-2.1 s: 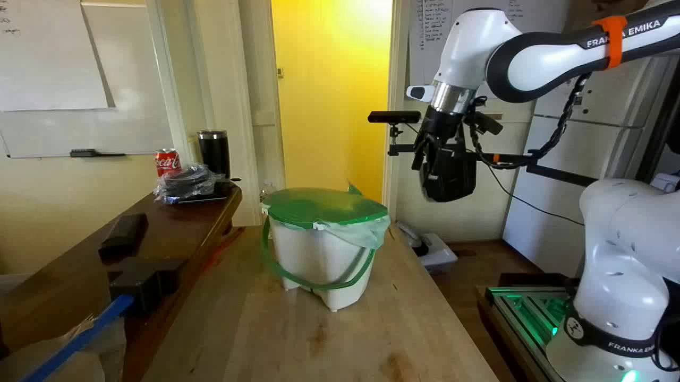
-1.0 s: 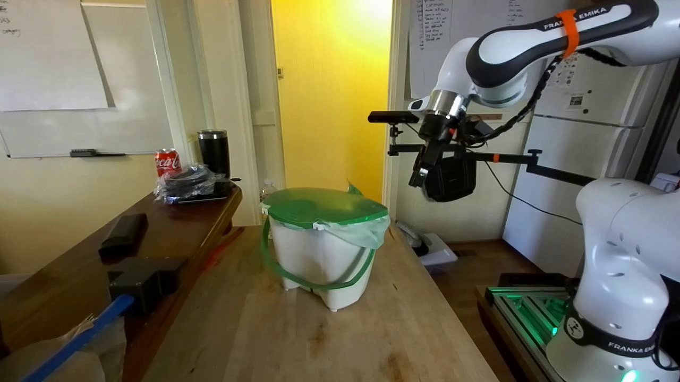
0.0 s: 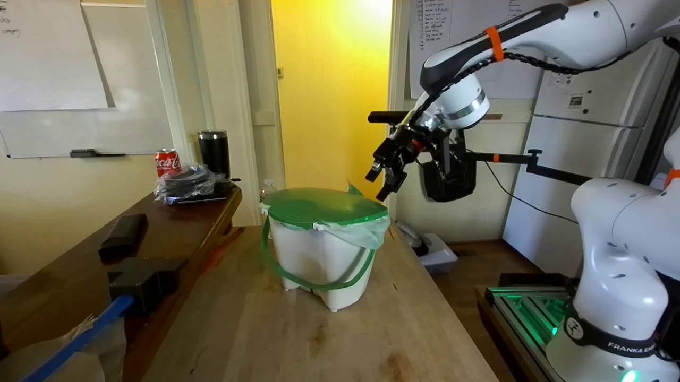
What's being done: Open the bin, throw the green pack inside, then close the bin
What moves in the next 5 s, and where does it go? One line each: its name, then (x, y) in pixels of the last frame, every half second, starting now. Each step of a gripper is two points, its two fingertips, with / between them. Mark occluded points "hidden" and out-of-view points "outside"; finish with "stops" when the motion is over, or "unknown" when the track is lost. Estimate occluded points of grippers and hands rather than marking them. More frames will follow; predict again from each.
gripper: (379, 201)/(370, 183) (373, 207)/(360, 190) (369, 207)/(356, 187) (368, 210)/(355, 187) (367, 215)/(354, 193) (364, 212)/(353, 190) (361, 208)/(352, 186) (362, 207)/(353, 185) (363, 205)/(353, 182) (363, 203)/(353, 179) (361, 189)/(353, 164)

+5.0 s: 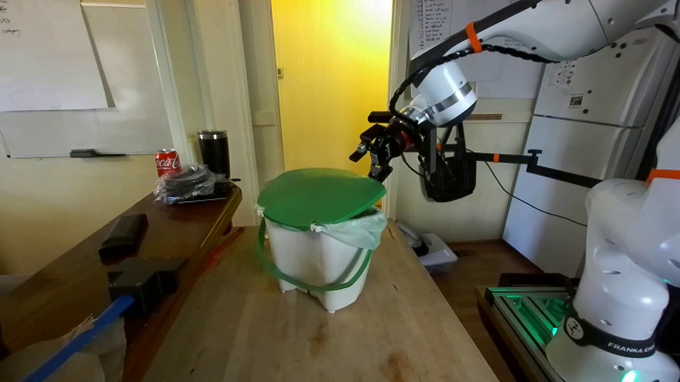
green bin lid: (319, 197) (318, 191) (317, 185) (315, 179) (312, 175) (309, 173) (306, 173) (303, 173) (302, 171) (298, 170) (293, 171)
gripper: (361, 189)/(353, 164) (357, 178)/(352, 151) (348, 169)/(343, 142) (339, 164)/(335, 136) (332, 159)/(329, 130) (326, 154)/(324, 126) (318, 154)/(317, 127) (312, 153)/(311, 126) (308, 143)/(309, 116) (303, 144)/(306, 116) (297, 136)/(302, 106)

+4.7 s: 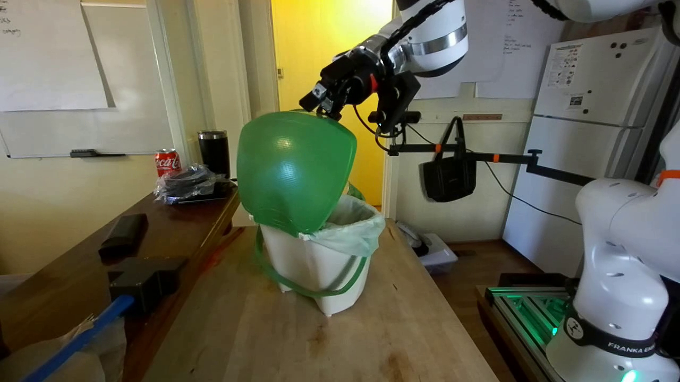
gripper: (301, 141)/(304, 112) (297, 134)/(302, 103) (297, 130)/(303, 98) (297, 122)/(304, 87) (301, 118)/(306, 84) (319, 120)/(322, 92) (347, 124)/(347, 103) (374, 132)/(366, 121) (379, 164)/(366, 157) (379, 180)/(363, 176) (376, 182)/(358, 178)

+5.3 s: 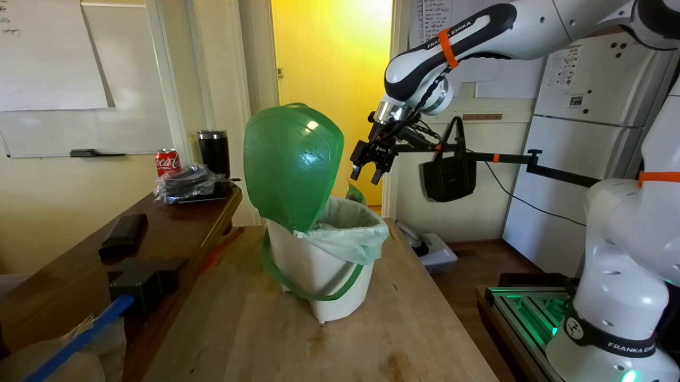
green and purple pack: (350, 225) (350, 225) (350, 225) (349, 225) (350, 222) (352, 208) (356, 189) (363, 171) (362, 161) (359, 161) (355, 161)
gripper: (373, 184)/(355, 181) (370, 188)/(350, 184) (359, 194)/(345, 191) (351, 197)/(348, 196) (352, 195)/(351, 195) (354, 183)/(354, 183) (357, 164)/(357, 163) (367, 142)/(366, 142) (368, 130)/(368, 129) (366, 124)/(366, 123) (362, 121)/(362, 121)

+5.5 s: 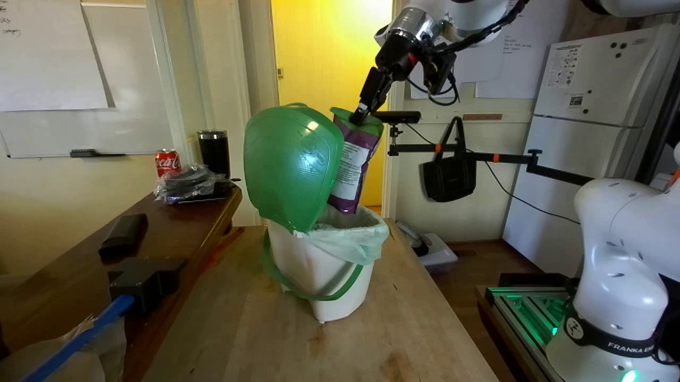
green bin lid: (292, 167) (292, 167) (292, 167) (292, 167) (292, 167) (292, 167) (292, 167) (292, 167) (292, 167) (298, 170) (307, 174)
green and purple pack: (351, 161) (345, 178) (343, 203) (339, 242) stops
gripper: (354, 126)/(354, 126) (347, 140)/(347, 140) (346, 158)/(345, 156) (347, 152)/(344, 143) (351, 143)/(348, 130) (355, 130)/(354, 115) (356, 117)/(356, 100) (340, 113)/(333, 94) (328, 129)/(312, 116) (324, 140)/(303, 131) (333, 138)/(311, 132)

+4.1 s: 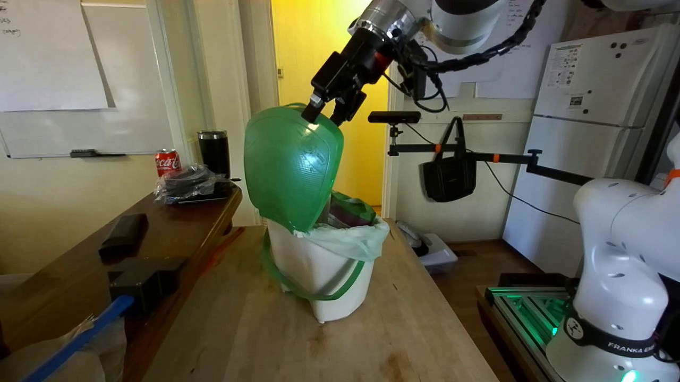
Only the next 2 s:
green bin lid: (292, 167) (301, 171) (309, 176) (317, 194) (323, 209)
gripper: (325, 134)/(307, 122) (326, 140)/(304, 132) (338, 139)/(316, 134) (369, 145)/(349, 145) (389, 147)/(372, 148)

